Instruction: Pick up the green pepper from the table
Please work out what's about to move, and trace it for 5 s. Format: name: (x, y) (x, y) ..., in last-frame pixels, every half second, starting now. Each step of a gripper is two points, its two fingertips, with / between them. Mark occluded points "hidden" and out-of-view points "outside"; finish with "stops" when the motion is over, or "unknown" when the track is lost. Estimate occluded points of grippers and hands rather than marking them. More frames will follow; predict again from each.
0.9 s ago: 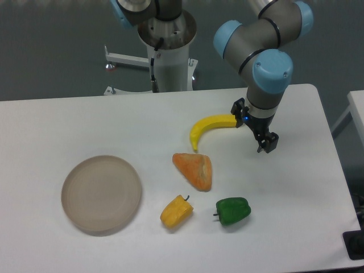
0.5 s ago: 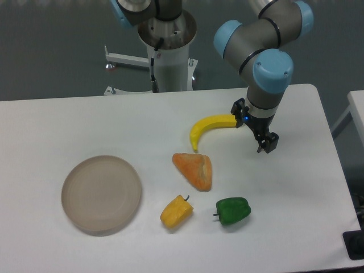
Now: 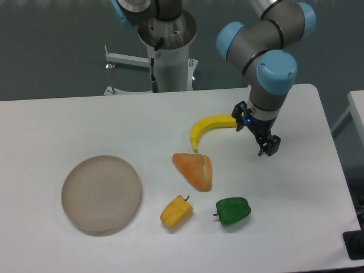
green bell pepper: (233, 211) (233, 211) (233, 211) (233, 211) (233, 211) (232, 212) (233, 208) (233, 205) (234, 202) (235, 194) (225, 178)
gripper: (261, 153)/(240, 130) (261, 180)/(239, 156) (254, 204)/(233, 179) (245, 215)/(226, 189) (245, 224)/(227, 198) (236, 220)/(226, 205) (236, 211)/(230, 202) (236, 210)/(230, 200) (236, 208)/(230, 198) (237, 204)/(231, 194) (236, 181)/(229, 173)

